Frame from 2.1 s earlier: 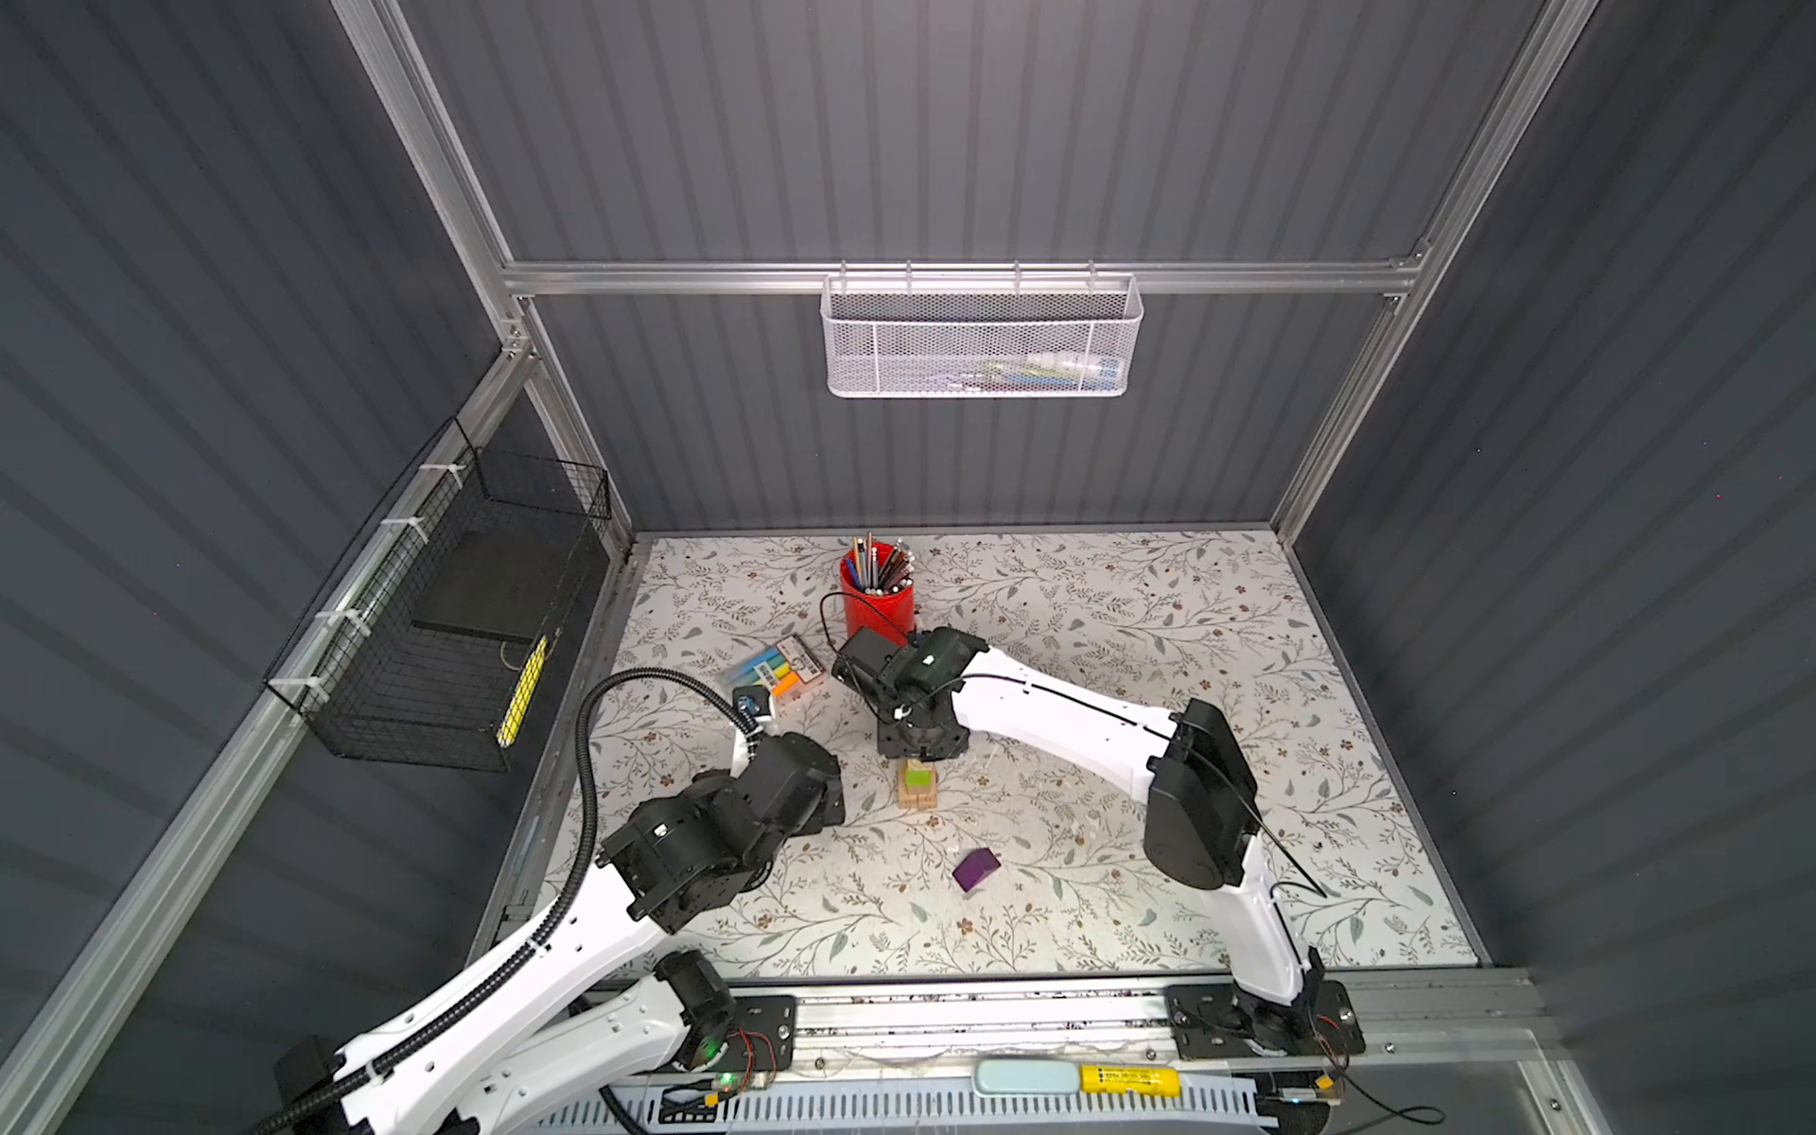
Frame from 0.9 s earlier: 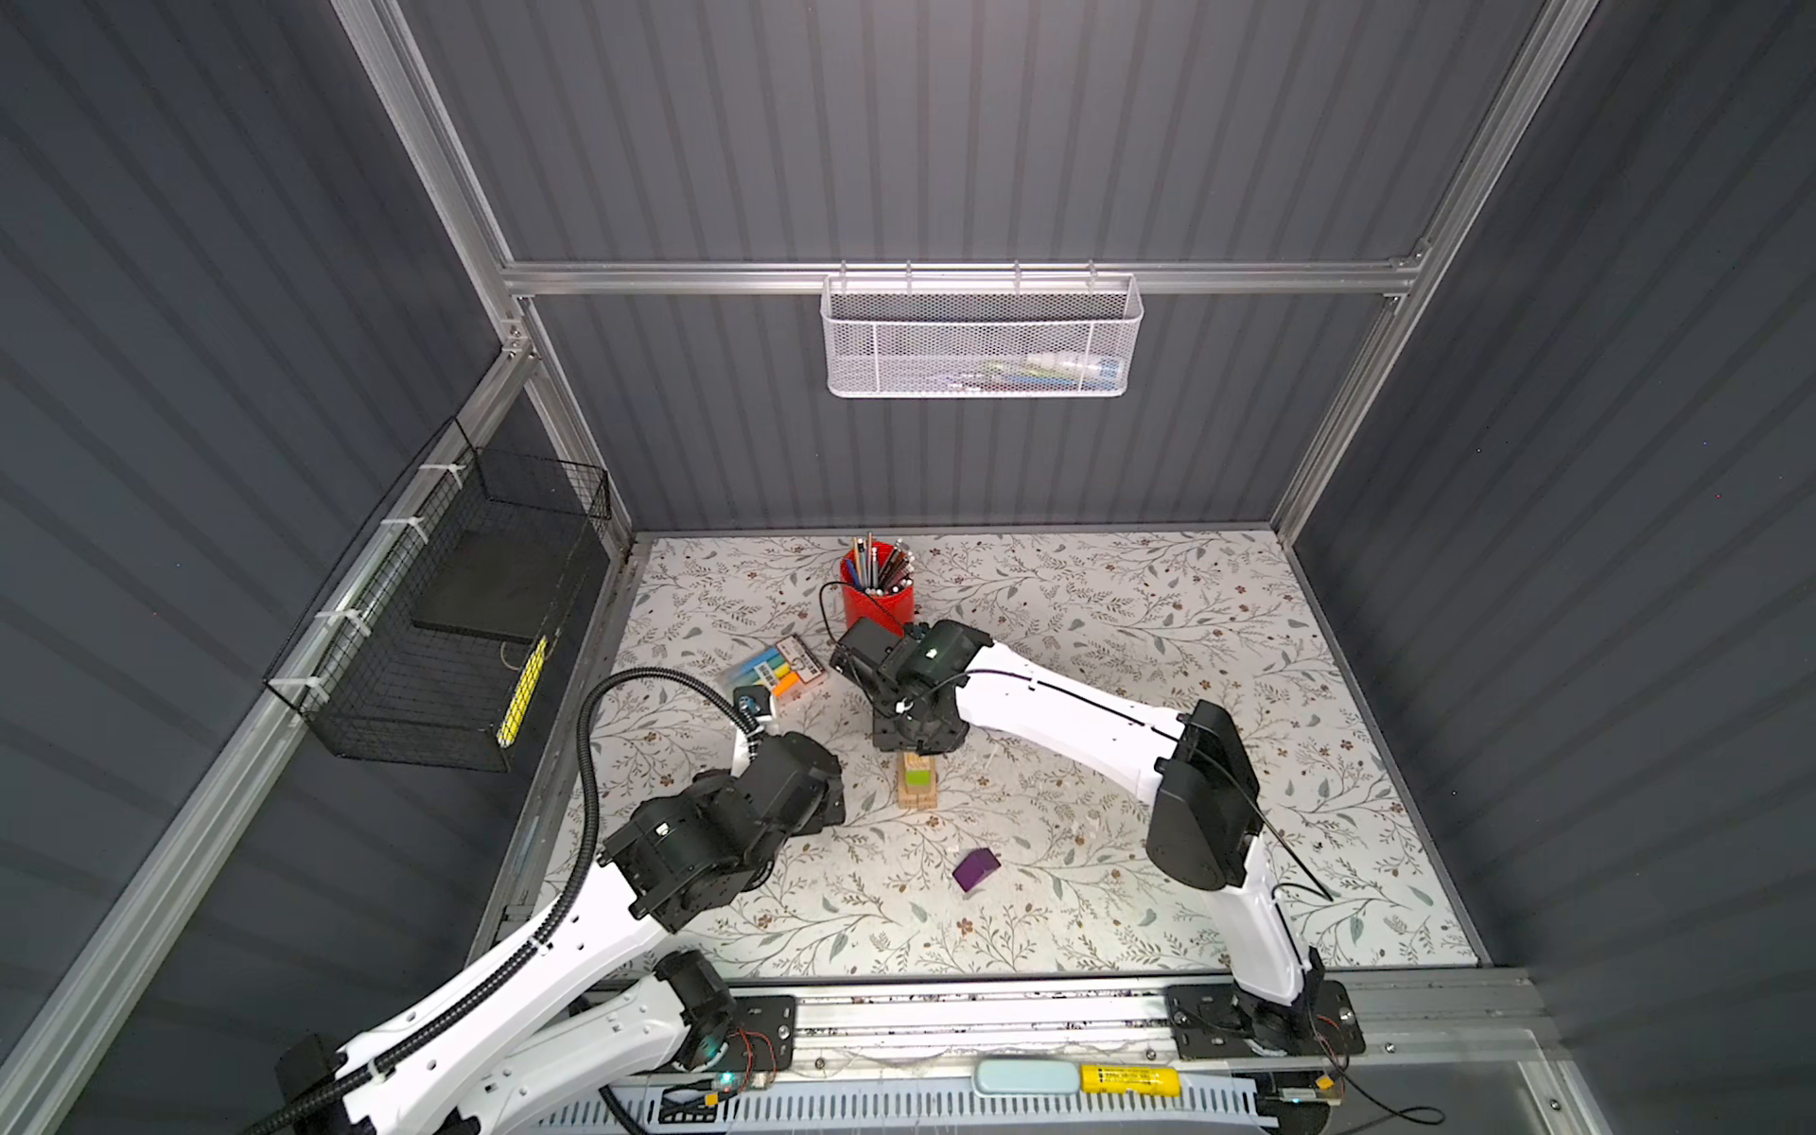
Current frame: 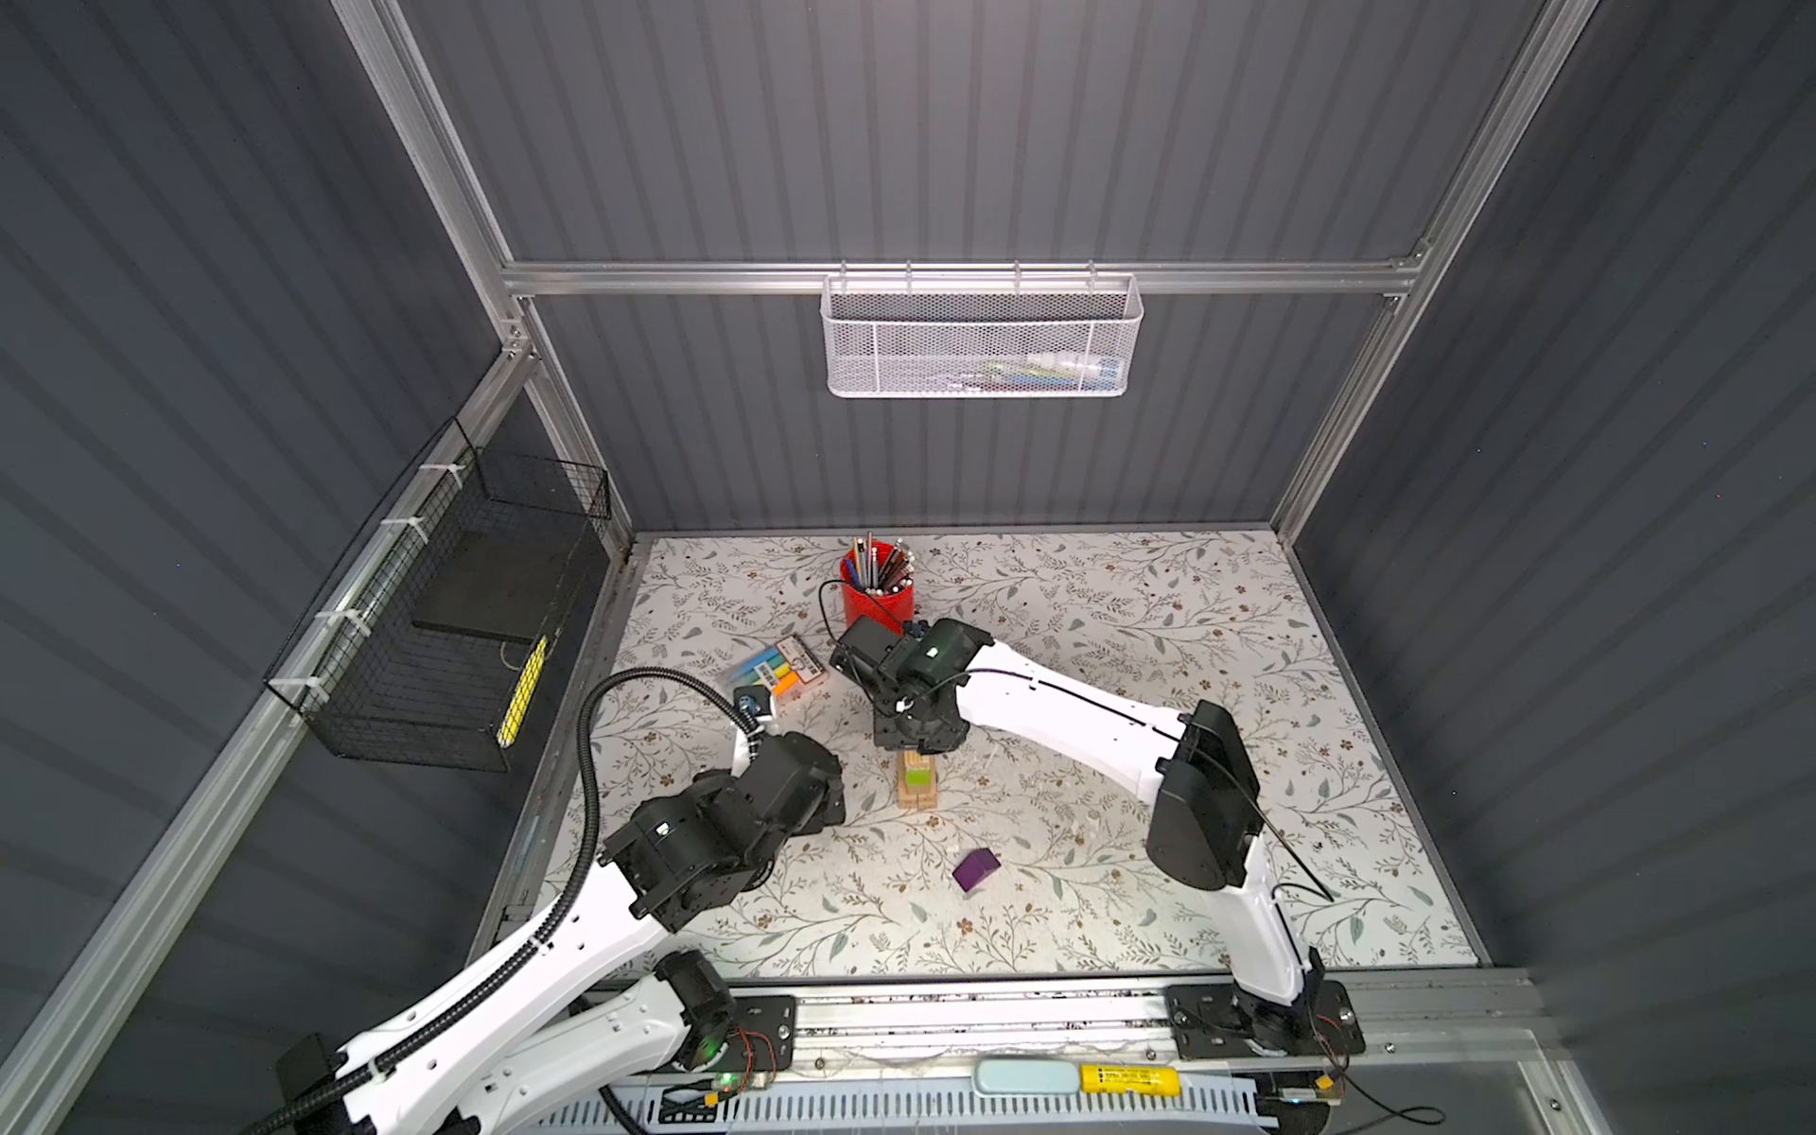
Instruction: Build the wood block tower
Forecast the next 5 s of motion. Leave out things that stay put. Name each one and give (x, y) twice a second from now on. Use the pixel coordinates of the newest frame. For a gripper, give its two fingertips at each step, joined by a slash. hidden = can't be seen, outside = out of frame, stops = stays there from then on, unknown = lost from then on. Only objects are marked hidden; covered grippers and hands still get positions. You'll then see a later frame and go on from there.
purple block: (976, 868) (976, 868) (976, 868) (976, 868) hidden hidden hidden hidden hidden (922, 732) (918, 738)
robot's right gripper: (898, 735)/(925, 734) (897, 731)/(924, 730) (908, 727)/(952, 727) (951, 831)/(1007, 834) (939, 859)/(991, 878) (953, 854)/(992, 871) (960, 854)/(984, 864) (985, 834)/(1011, 840) (962, 768)/(988, 766) (904, 726)/(929, 722) (902, 732)/(926, 727)

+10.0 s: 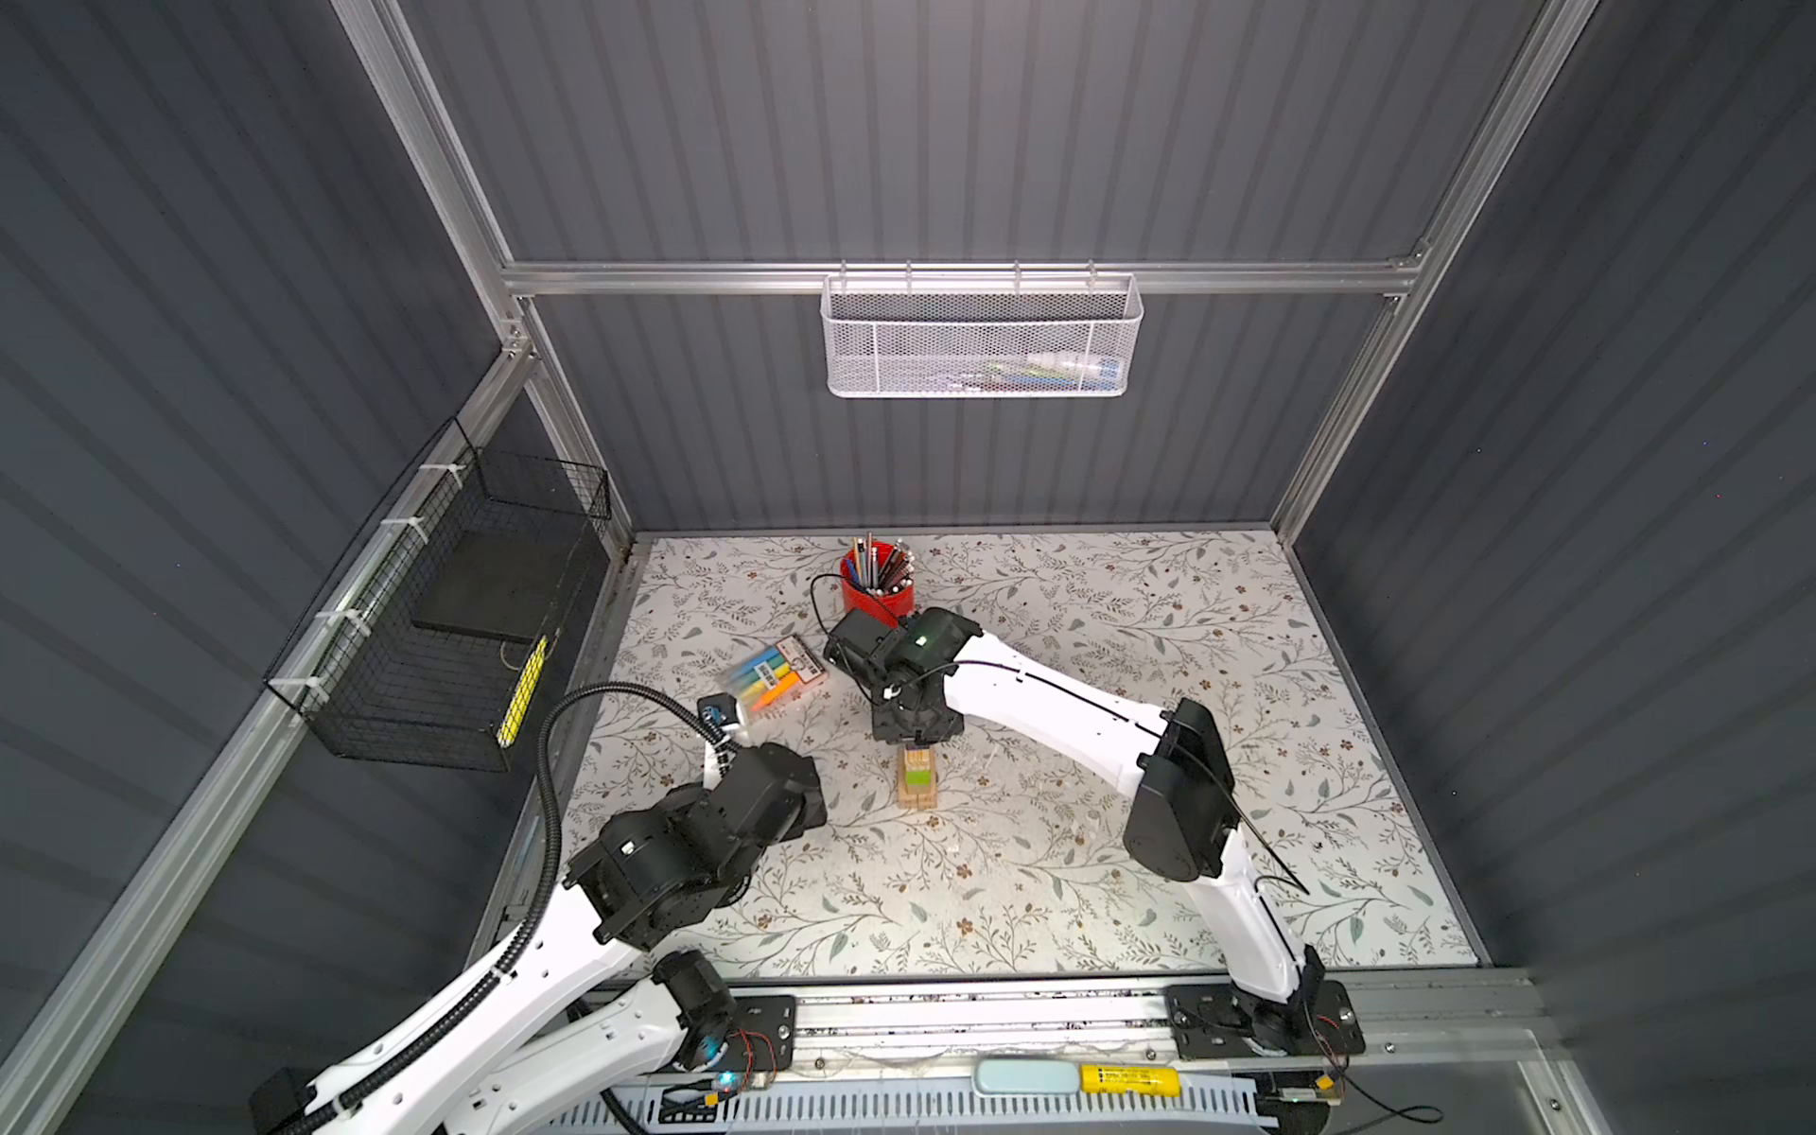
robot's left gripper: (722, 788)/(807, 769) (722, 788)/(807, 769) (722, 788)/(807, 769) (722, 788)/(807, 769) (721, 788)/(806, 769) (720, 788)/(805, 768) (719, 787)/(804, 767) (717, 785)/(802, 765) (667, 720)/(746, 687) (659, 740)/(727, 715) (692, 699)/(759, 688)
robot's right gripper: (903, 729)/(927, 728) (903, 730)/(927, 729) (903, 734)/(928, 733) (904, 740)/(928, 739) (899, 739)/(931, 738) (901, 736)/(926, 735) (900, 734)/(926, 733) (882, 718)/(936, 716) (1136, 667)/(1219, 686) (1202, 698)/(1273, 719) (1178, 681)/(1246, 688)

